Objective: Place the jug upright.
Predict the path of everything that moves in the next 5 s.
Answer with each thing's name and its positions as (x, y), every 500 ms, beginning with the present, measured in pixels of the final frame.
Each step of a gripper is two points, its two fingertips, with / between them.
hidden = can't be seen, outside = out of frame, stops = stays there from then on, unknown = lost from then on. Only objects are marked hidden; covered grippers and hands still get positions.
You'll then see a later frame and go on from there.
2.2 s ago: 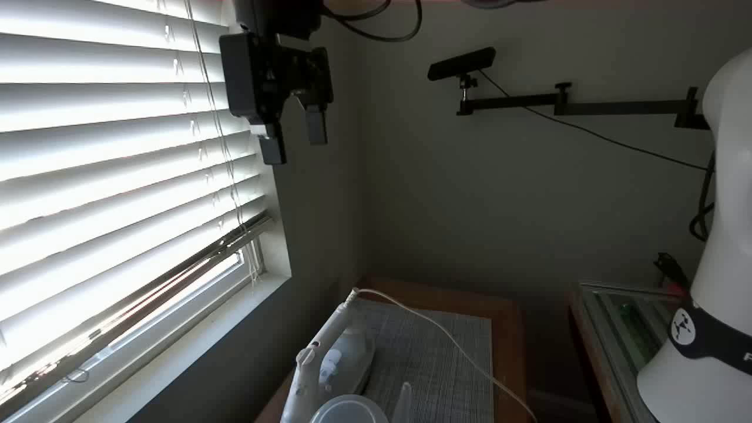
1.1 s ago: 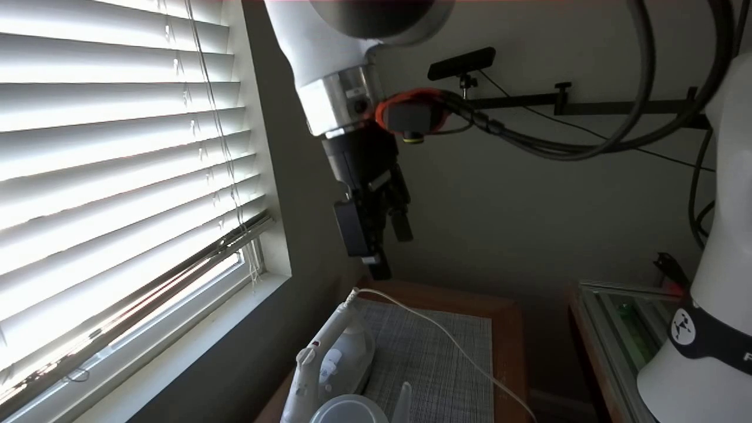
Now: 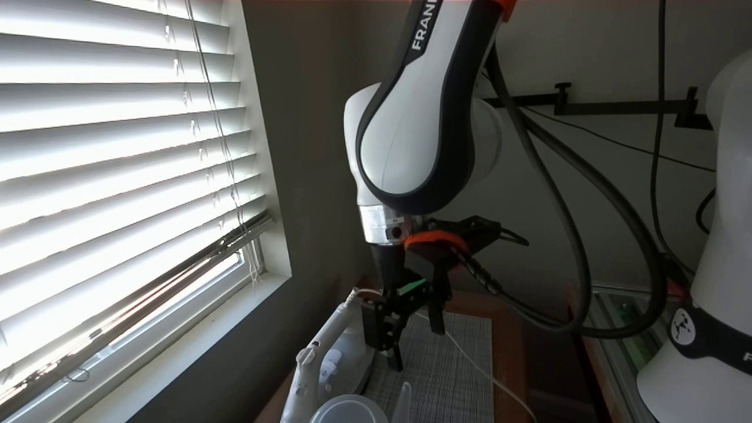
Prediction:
gripper: (437, 332)/(398, 365) (445, 344)/(399, 372) (456, 360)/(401, 376) (451, 377)/(401, 377) (438, 389)/(380, 379) (433, 397)/(375, 387) (443, 407)/(384, 396) (442, 414)/(387, 397) (438, 415)/(382, 390) (424, 422)/(386, 404) (428, 420)/(387, 399)

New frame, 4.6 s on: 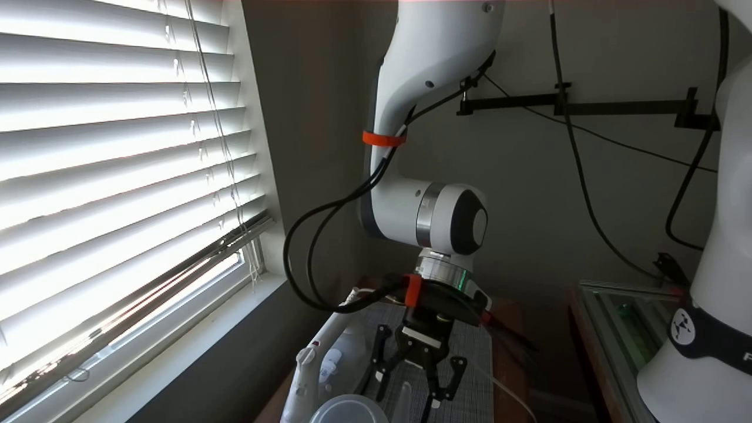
translucent plastic measuring jug: (358, 418) (356, 417) (354, 416) (358, 413) (366, 408) (373, 402) (377, 392) (378, 380) (378, 371) (378, 375) (376, 377)
gripper: (426, 422)/(386, 402) (425, 420)/(389, 402) (412, 418)/(399, 411) (411, 415)/(398, 408) (415, 386)/(402, 381) (421, 363)/(407, 360) (410, 349)/(396, 348) (403, 326)/(390, 327) (403, 314)/(390, 315) (407, 316)/(394, 317) (397, 314)/(384, 315)

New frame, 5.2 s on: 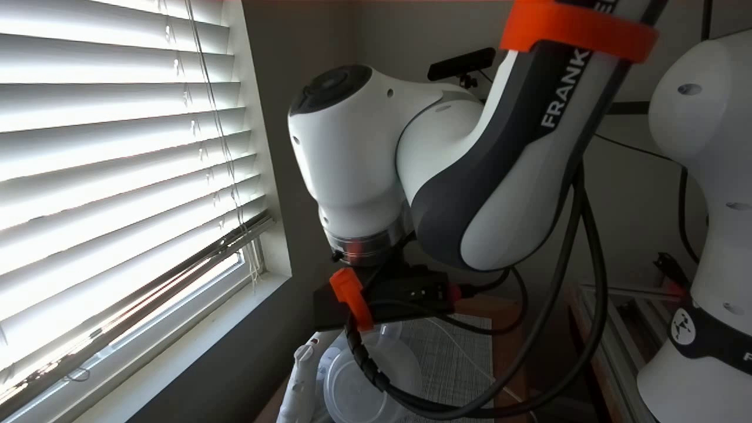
translucent plastic measuring jug: (374, 377) (390, 372) (405, 364) (408, 364) (418, 372) (468, 393) (549, 411) (552, 412) stops
gripper: (395, 313)/(381, 315) (406, 305)/(392, 308) (416, 292)/(403, 296) (420, 293)/(406, 296) (423, 296)/(403, 301) (428, 291)/(382, 301) (421, 284)/(370, 292) (408, 284)/(357, 290) (394, 273)/(344, 278) stops

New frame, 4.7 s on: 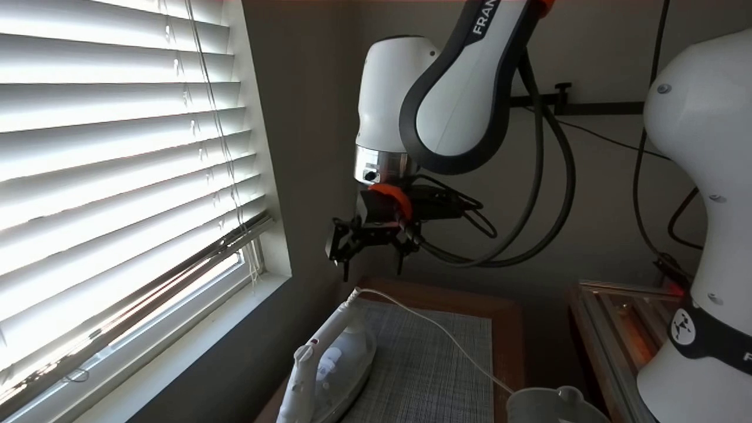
gripper: (393, 272)/(346, 278) (394, 272)/(347, 279) (424, 288)/(383, 306) (458, 310)/(430, 337) (511, 364)/(499, 401) (555, 401)/outside (539, 413)/outside (532, 414)/outside outside outside outside

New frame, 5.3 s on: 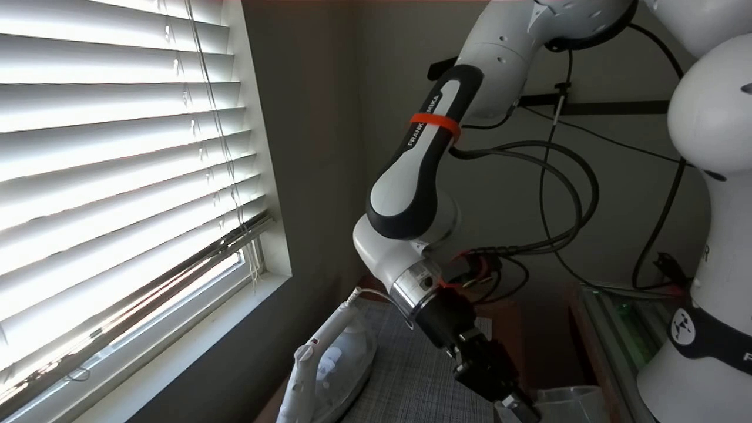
translucent plastic measuring jug: (559, 415) (540, 400) (483, 385) (468, 379) (453, 373) (449, 375) (446, 377) stops
gripper: (536, 420)/(536, 421) (516, 381)/(515, 382) (469, 366)/(468, 368) (440, 368)/(439, 370) (436, 373)/(435, 375) (440, 390)/(439, 393) (435, 391)/(434, 394) (433, 395)/(428, 407) (426, 374)/(406, 414) (419, 330)/(395, 378) (427, 314)/(413, 356)

